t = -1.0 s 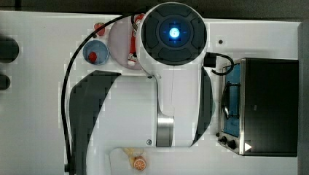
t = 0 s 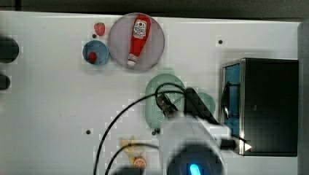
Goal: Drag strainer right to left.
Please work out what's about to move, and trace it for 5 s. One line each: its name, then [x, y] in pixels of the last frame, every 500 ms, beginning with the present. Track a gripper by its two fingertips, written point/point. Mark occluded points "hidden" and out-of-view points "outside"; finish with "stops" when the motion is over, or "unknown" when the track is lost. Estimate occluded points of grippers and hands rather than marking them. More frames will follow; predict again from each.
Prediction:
green oval strainer: [166, 102] [166, 102] [166, 102] [164, 102] [160, 102] [145, 103] [132, 104] [120, 103] [109, 103] [91, 101] [75, 102]
gripper: [184, 129]/[167, 103] [166, 124]/[158, 103] [155, 113]/[151, 93] [151, 114]/[148, 95] [148, 112]/[147, 93] [132, 116]/[130, 96] [117, 112]/[116, 93] [106, 111]/[107, 91] [96, 112]/[97, 92] [78, 108]/[80, 89] [64, 113]/[64, 94]

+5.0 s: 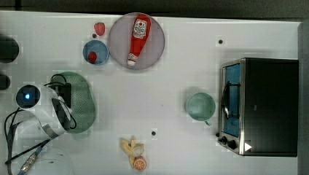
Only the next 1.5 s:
green oval strainer: [74, 102] [65, 105] stops
gripper: [63, 114]/[64, 95] [52, 115]/[52, 95] [53, 111]/[54, 91] [65, 115]/[63, 94]

